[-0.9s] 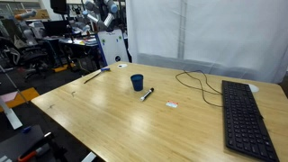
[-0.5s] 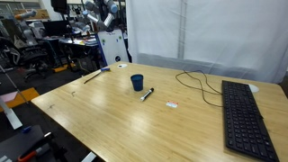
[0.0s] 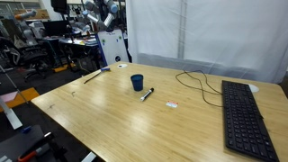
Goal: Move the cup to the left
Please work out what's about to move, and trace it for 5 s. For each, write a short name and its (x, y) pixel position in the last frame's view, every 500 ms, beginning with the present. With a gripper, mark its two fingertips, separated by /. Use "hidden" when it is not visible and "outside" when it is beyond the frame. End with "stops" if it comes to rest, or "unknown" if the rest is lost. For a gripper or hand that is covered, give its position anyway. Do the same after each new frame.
gripper: (62, 8)/(61, 12) (75, 31)/(66, 30) (94, 33)/(78, 32) (96, 33)/(79, 32) (106, 37)/(89, 37) (119, 42)/(102, 42) (128, 51)/(111, 52) (131, 59)/(115, 60) (132, 62)/(116, 62) (132, 65)/(117, 65) (138, 75)/(124, 75)

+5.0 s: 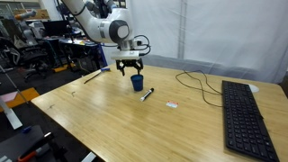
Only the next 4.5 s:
blue cup: (137, 82) (137, 82) (137, 83) (138, 83) (137, 83) (135, 80) (125, 80) (117, 80) (114, 80) (112, 80)
gripper: (138, 75)/(124, 75) (139, 74)/(126, 74) (137, 79)/(124, 78) (138, 84)/(126, 83) (134, 82)/(128, 82) (131, 78)/(130, 78) (120, 79)/(119, 79) (113, 79)/(112, 79) (109, 80)/(107, 81) (113, 81)/(103, 81)

